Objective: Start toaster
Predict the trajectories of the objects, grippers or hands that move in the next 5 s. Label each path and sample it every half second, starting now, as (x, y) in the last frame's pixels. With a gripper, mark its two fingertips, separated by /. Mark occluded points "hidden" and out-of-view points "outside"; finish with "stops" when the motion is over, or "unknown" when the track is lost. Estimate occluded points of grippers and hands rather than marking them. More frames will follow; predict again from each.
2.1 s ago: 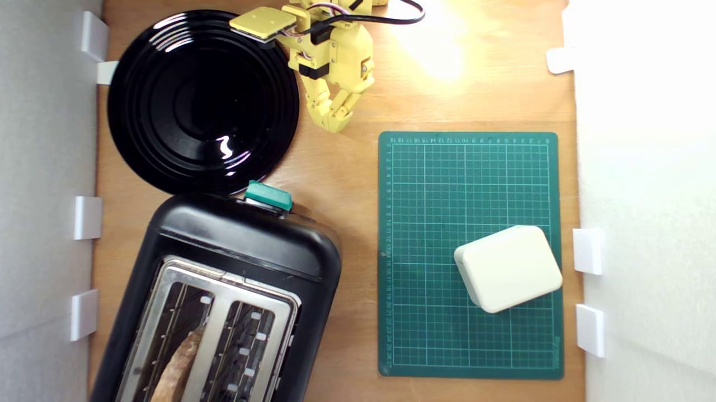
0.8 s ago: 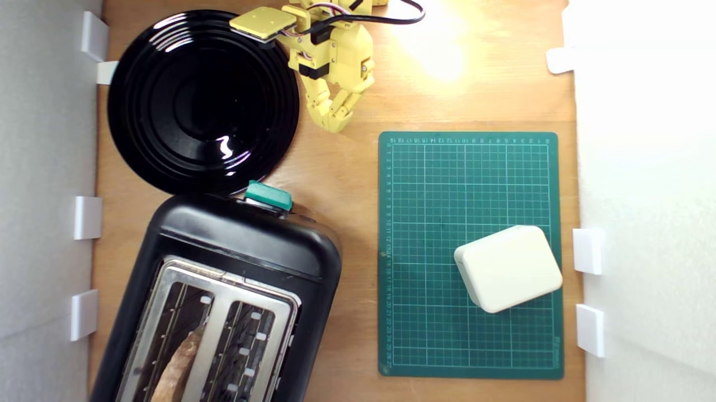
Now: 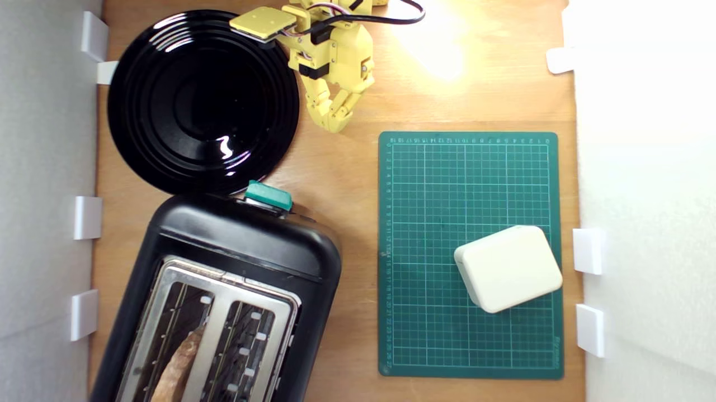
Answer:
slice of bread: (177, 369) (177, 369) (177, 369) (177, 369) (177, 369) (177, 369) (177, 369) (177, 369) (181, 366) (187, 362) (190, 358)
yellow gripper: (328, 130)/(335, 132) (312, 128)/(320, 130) (297, 126)/(306, 129) (284, 134)/(294, 138) (276, 158)/(286, 162) (267, 182)/(278, 186) (262, 197)/(273, 201) (256, 201)/(267, 205) (255, 201)/(266, 205) (260, 200)/(270, 203) (264, 200)/(273, 203)

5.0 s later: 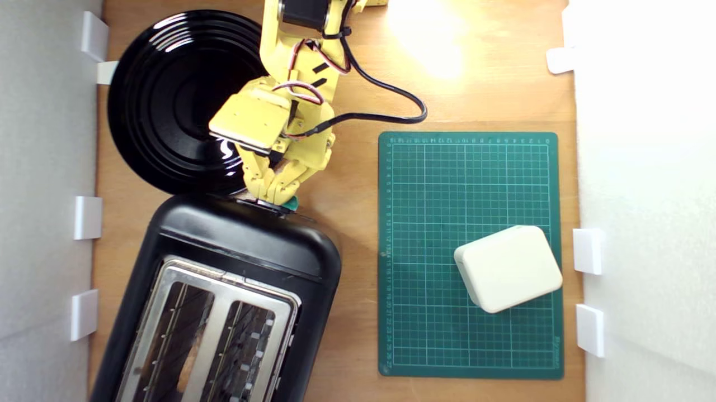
yellow gripper: (264, 200)/(273, 203) (266, 202)/(275, 205) (266, 201)/(275, 205) (266, 201)/(275, 205) (266, 202)/(275, 205) (266, 202)/(275, 205) (268, 203)/(277, 206) (270, 204)/(278, 208) (255, 203)/(266, 208) (285, 161)/(296, 164) (316, 146)/(326, 148)

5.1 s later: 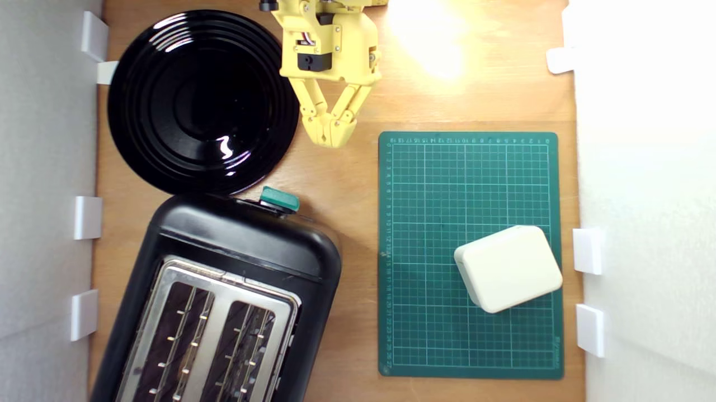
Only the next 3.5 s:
yellow gripper: (322, 144)/(332, 146) (326, 145)/(335, 147) (329, 140)/(338, 142) (331, 133)/(338, 135) stops

